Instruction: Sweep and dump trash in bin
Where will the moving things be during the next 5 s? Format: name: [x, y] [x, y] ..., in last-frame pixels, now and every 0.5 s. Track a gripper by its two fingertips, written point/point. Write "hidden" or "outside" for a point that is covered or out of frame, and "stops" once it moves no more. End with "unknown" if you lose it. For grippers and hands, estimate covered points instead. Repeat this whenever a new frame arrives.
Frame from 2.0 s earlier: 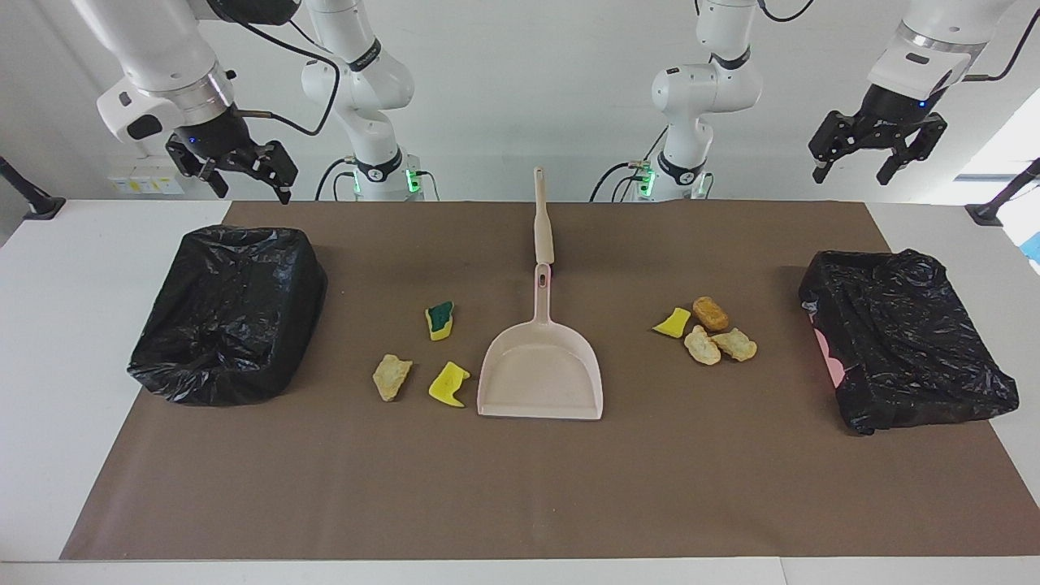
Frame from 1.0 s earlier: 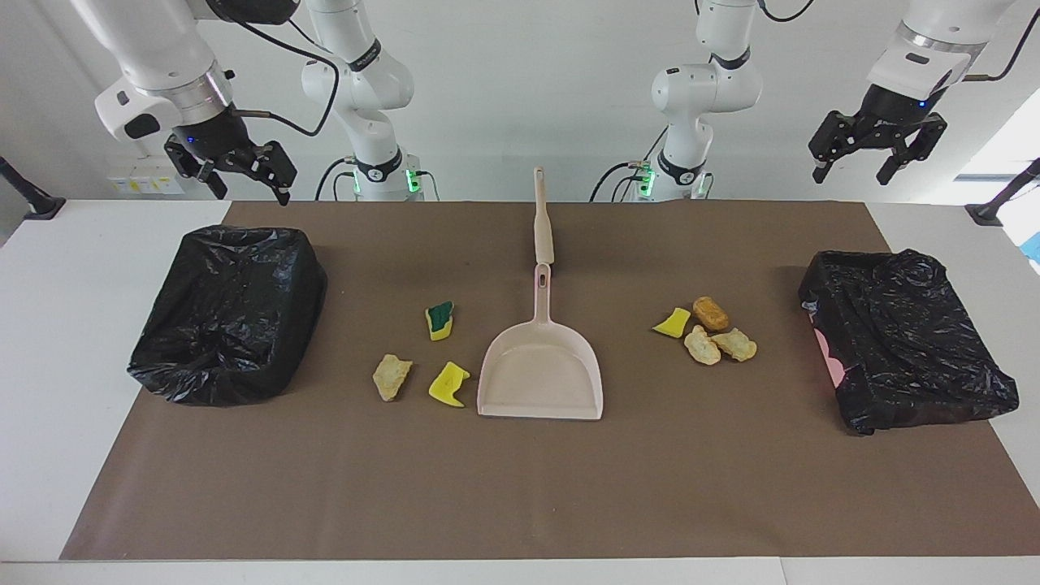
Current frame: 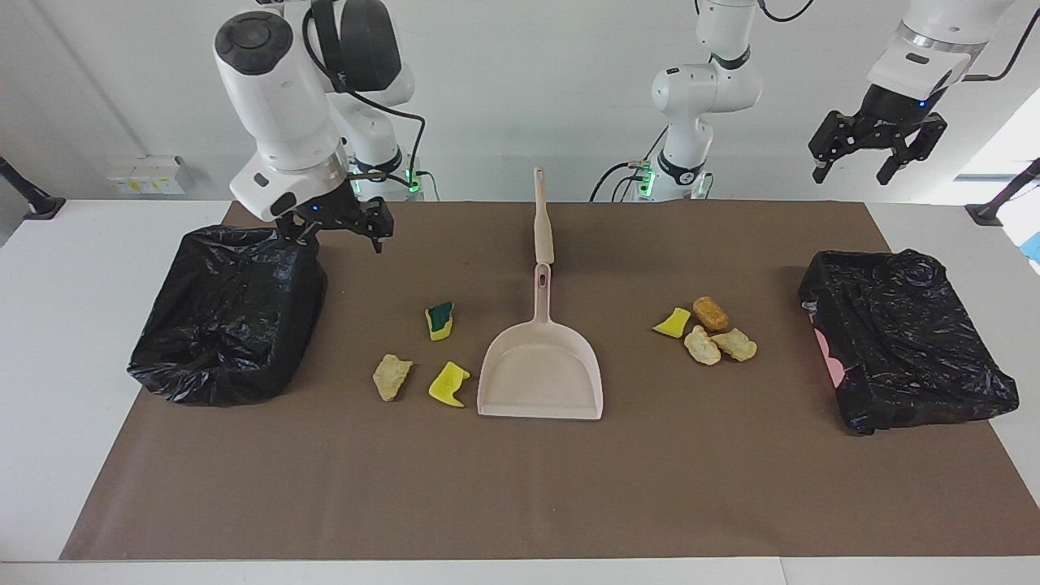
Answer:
beige dustpan: [541, 361] [541, 361] [541, 361] [541, 361] [541, 361] [536, 358] [527, 353] [514, 341] [486, 335] [485, 313] [473, 295]
robot's left gripper: [821, 180]/[881, 180] [821, 180]/[881, 180] [821, 180]/[881, 180] [821, 180]/[881, 180] [821, 180]/[881, 180] [821, 180]/[881, 180] [820, 179]/[880, 180] [796, 167]/[854, 169] [679, 181]/[729, 181] [587, 195]/[631, 195] [535, 213]/[573, 213]
robot's right gripper: [321, 251]/[378, 250] [408, 283]/[461, 285] [475, 297]/[524, 302] [509, 299]/[553, 306] [518, 301]/[560, 307] [534, 301]/[549, 303] [531, 291]/[546, 293] [486, 279]/[502, 277] [431, 284]/[444, 275] [419, 281]/[428, 268] [403, 287]/[407, 273]

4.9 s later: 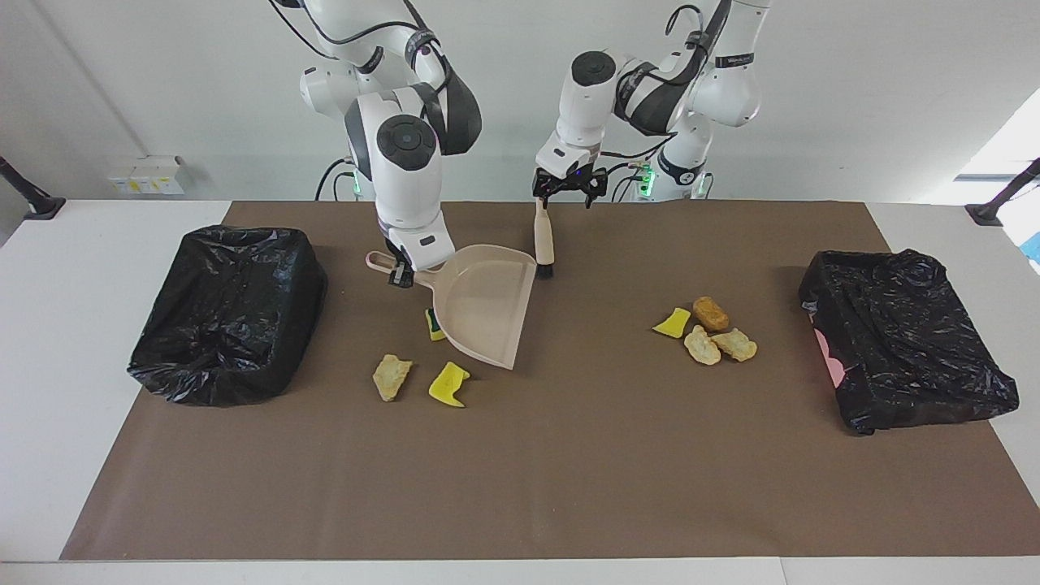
beige dustpan: [476, 299] [466, 287] [463, 278] [468, 277] [476, 277] [492, 281] [518, 288] [528, 294] stops
beige hand brush: [543, 228] [543, 228] [543, 228] [543, 229] [551, 233] [583, 247] [640, 270] [730, 308] [800, 336] [777, 338] [742, 328]
pale nugget: [735, 345] [735, 345] [735, 345] [735, 345] [735, 345] [735, 345] [735, 345] [735, 345] [734, 344] [733, 341] [711, 330]
robot's left gripper: [545, 207]/[584, 207] [526, 208]/[562, 209] [519, 194]/[555, 195] [531, 199]/[547, 200] [538, 201]/[548, 201] [566, 212]/[576, 211] [622, 230]/[634, 229] [708, 263]/[721, 262] [778, 293]/[791, 293] [759, 300]/[772, 300] [732, 285]/[744, 286]
robot's right gripper: [407, 284]/[413, 270] [401, 281]/[403, 268] [400, 275]/[402, 261] [406, 276]/[407, 262] [413, 274]/[414, 261] [432, 284]/[432, 271] [465, 285]/[465, 273] [473, 289]/[474, 278] stops

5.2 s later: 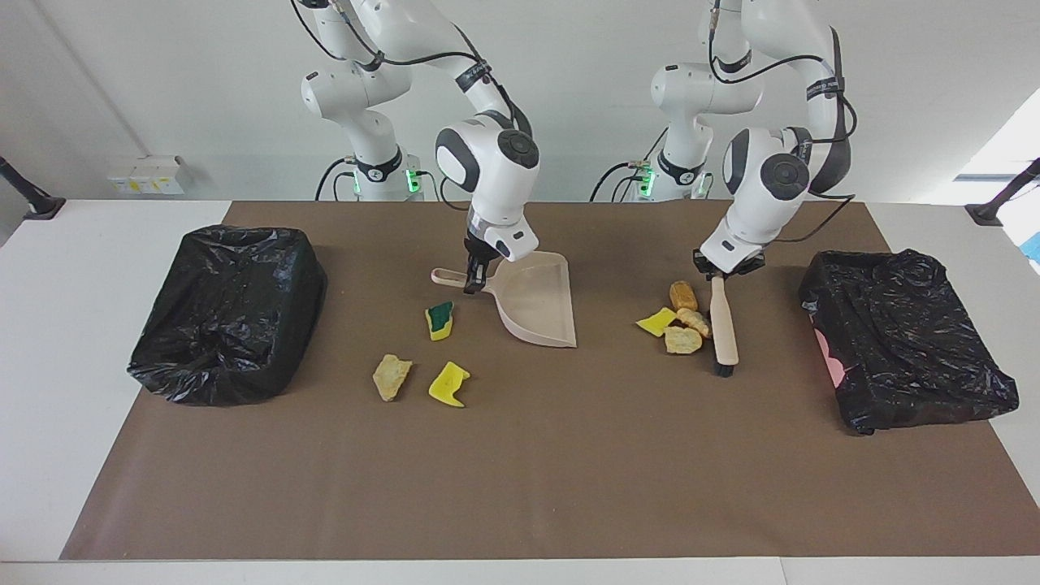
beige hand brush: [721, 320] [655, 303] [613, 287] [586, 270] [657, 257] [726, 260] [687, 260] [633, 259] [589, 261] [569, 261] [576, 255]
yellow sponge piece: [656, 322] [594, 312] [558, 298] [535, 285] [529, 275] [526, 273] [526, 273] [525, 274] [515, 279] [507, 284] [507, 287]
brown nugget: [682, 297] [667, 290] [665, 289] [665, 289] [665, 289] [665, 289] [654, 289] [611, 286] [570, 279] [549, 281] [549, 282]
pale nugget: [682, 340] [621, 326] [580, 315] [549, 306] [548, 305] [548, 305] [548, 305] [547, 305] [543, 305] [536, 309] [534, 311]
pale nugget: [694, 322] [627, 308] [590, 295] [571, 283] [577, 286] [577, 286] [577, 286] [572, 285] [545, 282] [530, 281] [529, 283]
robot's left gripper: [708, 278]/[719, 279] [650, 265]/[661, 267] [605, 247]/[616, 250] [585, 230]/[595, 233] [654, 211]/[665, 211] [705, 220]/[714, 216] [665, 224]/[675, 222] [614, 219]/[624, 219] [570, 224]/[580, 224] [554, 225]/[564, 225] [562, 218]/[572, 218]

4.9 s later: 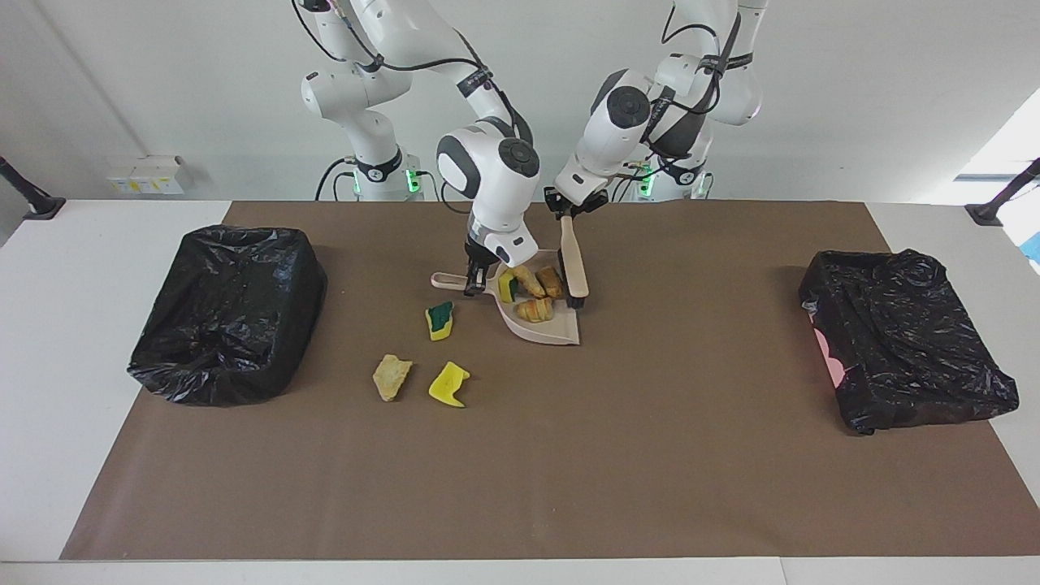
beige dustpan: [526, 296] [522, 300] [491, 302] [443, 302] [370, 300] [282, 296] [210, 292] [189, 281] [195, 273] [172, 246] [159, 229]
beige hand brush: [570, 257] [609, 246] [597, 237] [562, 237] [541, 243] [536, 247] stops
yellow sponge piece: [507, 286] [504, 292] [473, 294] [425, 295] [354, 294] [268, 289] [195, 283] [174, 268] [203, 259] [222, 245] [213, 229]
brown nugget: [549, 281] [549, 286] [520, 285] [474, 283] [405, 280] [322, 276] [253, 273] [234, 266] [275, 265] [271, 265] [267, 263]
pale nugget: [535, 310] [530, 317] [501, 320] [454, 322] [383, 319] [295, 315] [223, 310] [202, 300] [217, 294] [251, 298] [263, 302]
pale nugget: [530, 283] [527, 287] [497, 289] [449, 289] [377, 287] [292, 281] [222, 276] [204, 267] [235, 269] [251, 272] [221, 279]
robot's left gripper: [558, 218]/[568, 218] [593, 205]/[603, 204] [588, 194]/[599, 193] [541, 204]/[552, 203] [524, 209]/[534, 209] [522, 215]/[532, 215] [517, 218]/[536, 217] [541, 241]/[578, 235] [601, 272]/[639, 263] [671, 276]/[711, 269] [729, 253]/[772, 251]
robot's right gripper: [469, 295]/[470, 283] [464, 299]/[466, 287] [432, 305]/[434, 292] [373, 310]/[374, 295] [306, 307]/[309, 291] [210, 301]/[216, 286] [117, 288]/[125, 274] [101, 273]/[106, 258] [114, 247]/[120, 233] [86, 209]/[95, 196] [72, 191]/[80, 179]

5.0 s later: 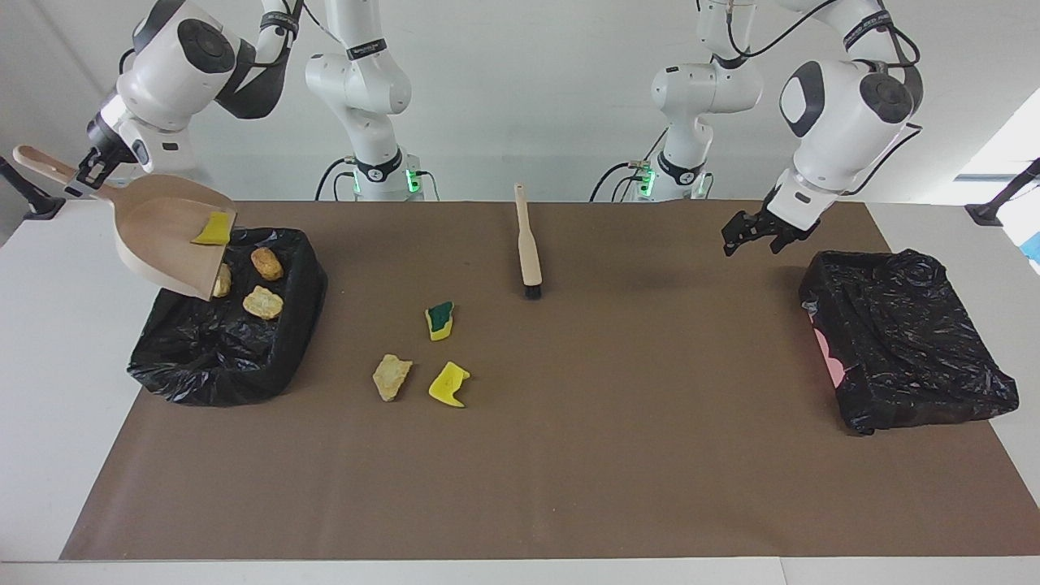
beige dustpan: [159, 229] [124, 220] [155, 232] [226, 253] [287, 279] [344, 321] [414, 337] [489, 343] [537, 374] [546, 385] [546, 387]
yellow sponge piece: [213, 229] [204, 247] hidden hidden [202, 253] stops
robot's left gripper: [730, 253]/[773, 250] [774, 208]/[825, 206] [788, 182]/[842, 182] [793, 187]/[848, 188] stops
robot's right gripper: [72, 191]/[80, 179] [28, 177]/[37, 164] [51, 191]/[59, 179] [139, 227]/[147, 216] [215, 257]/[226, 246] [289, 274]/[303, 265] [375, 280]/[391, 275] [468, 283]/[484, 281] [538, 313]/[554, 313] [529, 314]/[566, 315] [518, 264]/[561, 264]

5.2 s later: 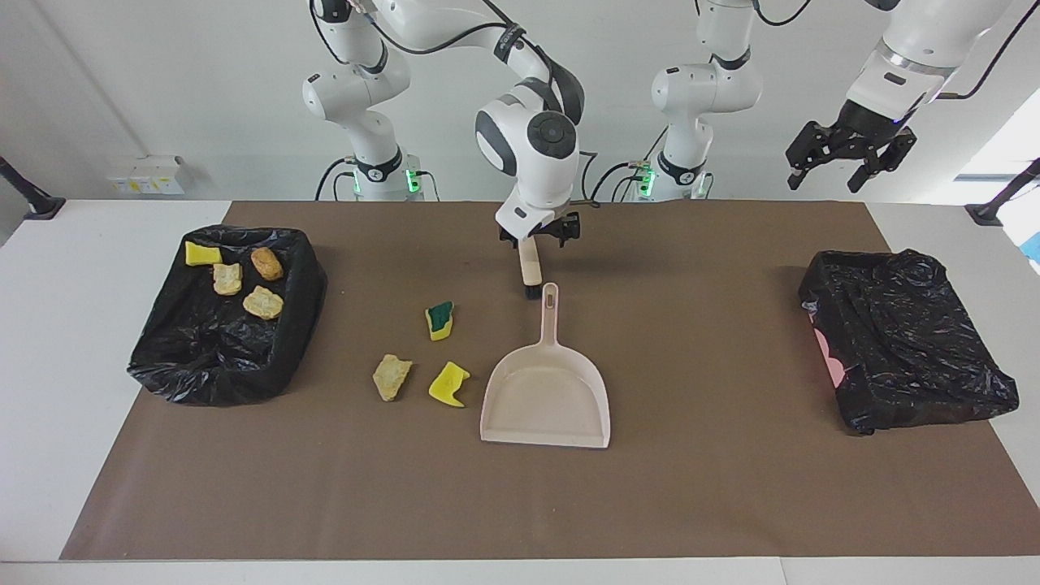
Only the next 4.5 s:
beige hand brush: [528, 247] [528, 247] [528, 247] [524, 248] [515, 250] [474, 267] [411, 300] [373, 335] [372, 346] [388, 339]
pale nugget: [392, 377] [392, 377] [392, 377] [392, 377] [392, 377] [392, 377] [392, 377] [390, 374] [397, 369] [414, 359]
robot's left gripper: [796, 186]/[852, 188] [796, 186]/[852, 188] [796, 186]/[852, 188] [791, 186]/[847, 188] [756, 203]/[814, 209] [680, 261]/[737, 270] [584, 307]/[634, 315] [534, 315]/[578, 322] [531, 311]/[574, 318] [531, 311]/[566, 315]
robot's right gripper: [517, 245]/[559, 244] [509, 223]/[547, 221] [507, 218]/[536, 216] [513, 217]/[528, 217] [517, 217]/[527, 216] [477, 225]/[488, 226] [413, 257]/[425, 258] [358, 297]/[371, 297] [362, 310]/[374, 309] [373, 300]/[385, 298]

